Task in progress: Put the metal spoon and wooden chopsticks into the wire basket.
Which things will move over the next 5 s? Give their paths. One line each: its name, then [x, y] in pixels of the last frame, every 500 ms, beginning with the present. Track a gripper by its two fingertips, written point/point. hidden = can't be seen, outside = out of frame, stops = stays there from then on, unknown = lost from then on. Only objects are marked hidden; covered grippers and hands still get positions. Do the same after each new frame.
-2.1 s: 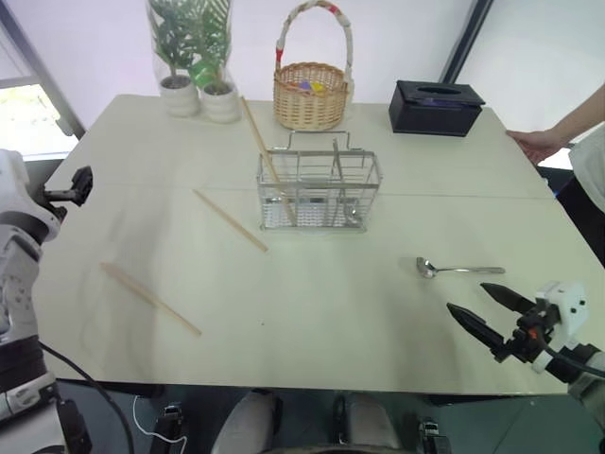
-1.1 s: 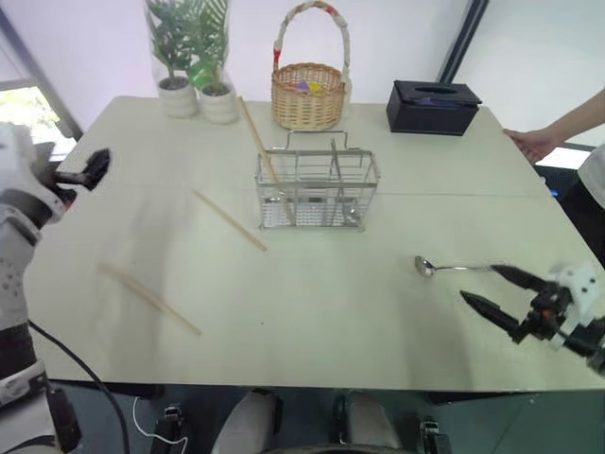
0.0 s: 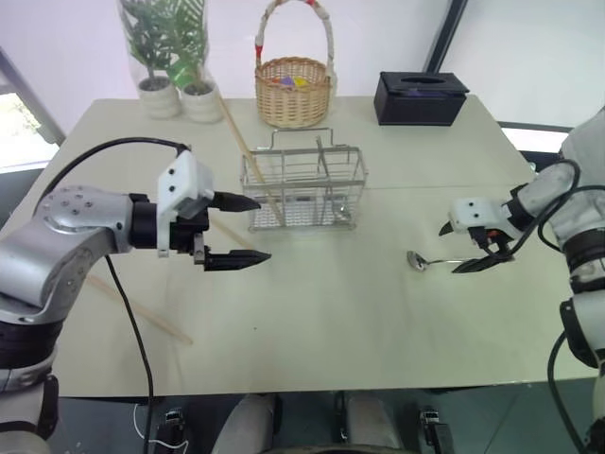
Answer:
metal spoon: [447, 261] [447, 261] [446, 262] [409, 183] [361, 83] [342, 134] [336, 194] [341, 193] [348, 193] stops
wooden chopstick: [140, 307] [140, 307] [140, 307] [140, 307] [140, 307] [140, 307] [140, 307] [146, 303] [155, 297] hidden hidden
wooden chopstick: [217, 222] [217, 222] [217, 222] [217, 222] [217, 222] [217, 222] [217, 222] [223, 221] [231, 219] stops
left gripper: [271, 255]/[262, 206] [275, 254]/[266, 202] [274, 242]/[264, 192] [270, 222]/[256, 176] [267, 201]/[249, 156] [256, 181]/[232, 138] [227, 131]/[186, 99] [137, 143]/[99, 157] [122, 258]/[95, 272] [133, 268]/[108, 282] [120, 256]/[116, 259]
right gripper: [451, 272]/[439, 236] [432, 274]/[425, 250] [428, 266]/[429, 261] [395, 184]/[398, 179] [354, 80]/[357, 75] [343, 99]/[353, 89] [362, 67]/[397, 38] [377, 163]/[394, 109] [362, 246]/[367, 194] [359, 249]/[368, 200] [366, 248]/[376, 200]

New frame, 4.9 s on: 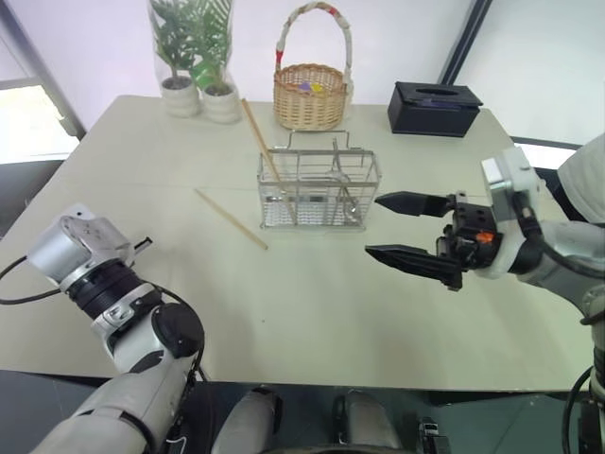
wooden chopstick: hidden [166, 203] [222, 82] [267, 76] [279, 118] [286, 144] stops
left gripper: [123, 274]/[118, 277] [143, 171]/[138, 173] [211, 49]/[206, 49] [263, 14]/[251, 12] [275, 36]/[245, 36] [243, 16]/[194, 28] [233, 96]/[195, 109] [222, 177]/[195, 190] [217, 199]/[209, 204] [210, 195]/[202, 199] [218, 194]/[196, 205]
right gripper: [364, 248]/[374, 200] [371, 248]/[383, 202] [375, 249]/[392, 205] [377, 244]/[398, 203] [375, 236]/[396, 196] [371, 230]/[392, 191] [364, 236]/[385, 198] [358, 242]/[378, 204] [362, 239]/[382, 202] [362, 236]/[383, 200] [365, 233]/[386, 198]

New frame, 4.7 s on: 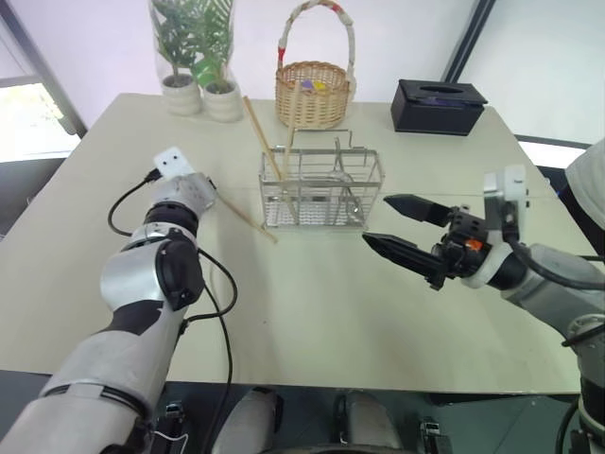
left gripper: [211, 192]/[186, 204] [222, 196]/[203, 206] [226, 200]/[214, 206] [221, 194]/[207, 200] [227, 192]/[204, 203] [225, 200]/[213, 206] [209, 183]/[204, 185] [190, 150]/[185, 151] [218, 183]/[208, 163] [238, 213]/[234, 184] [246, 225]/[243, 193]
right gripper: [362, 235]/[383, 199] [366, 232]/[389, 198] [368, 229]/[392, 197] [368, 228]/[392, 196] [369, 230]/[393, 198] [372, 227]/[397, 197] [376, 230]/[402, 200] [381, 237]/[406, 206] [390, 251]/[419, 225] [401, 261]/[434, 240] [408, 260]/[445, 241]

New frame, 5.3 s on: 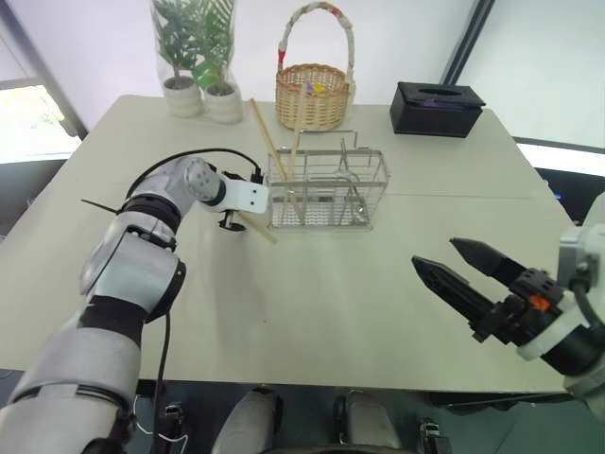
wooden chopstick: [240, 214] [240, 214] [240, 214] [235, 215] [235, 215] [232, 216] [232, 221] [208, 164] [214, 36] [281, 77] [291, 125]
left gripper: [247, 229]/[244, 196] [243, 230]/[240, 198] [235, 216]/[229, 185] [248, 170]/[221, 163] [242, 192]/[212, 200] [237, 200]/[213, 209] [226, 206]/[221, 208] [201, 145]/[197, 147] [207, 0]/[202, 0] [286, 40]/[280, 39] [303, 63]/[273, 56]
right gripper: [412, 257]/[450, 239] [415, 253]/[453, 236] [397, 233]/[431, 213] [390, 234]/[422, 211] [387, 243]/[420, 216] [387, 246]/[421, 221] [388, 244]/[422, 218] [381, 240]/[413, 210] [381, 246]/[411, 215] [386, 245]/[418, 216] [389, 239]/[422, 211]

